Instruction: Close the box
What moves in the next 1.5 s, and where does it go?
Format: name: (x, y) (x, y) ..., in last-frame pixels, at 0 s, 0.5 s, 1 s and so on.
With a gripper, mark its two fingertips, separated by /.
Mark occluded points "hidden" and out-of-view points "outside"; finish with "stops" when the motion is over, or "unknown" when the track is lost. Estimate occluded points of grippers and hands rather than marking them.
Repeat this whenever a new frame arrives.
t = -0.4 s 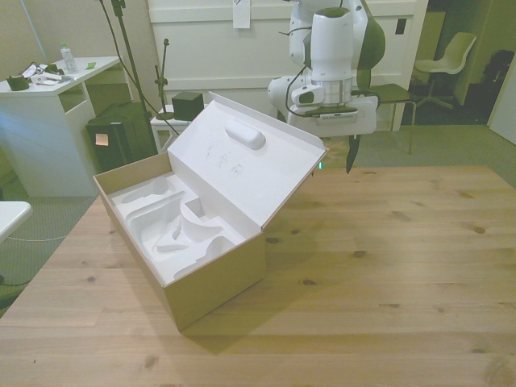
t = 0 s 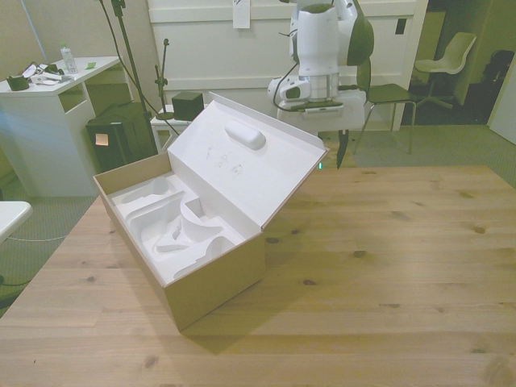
cardboard box with hinged lid: (205, 210) (202, 206) (191, 206) (182, 232)
robot gripper: (294, 163)/(338, 168) (251, 131)/(294, 128) (179, 99)/(210, 97) (146, 106)/(169, 101)

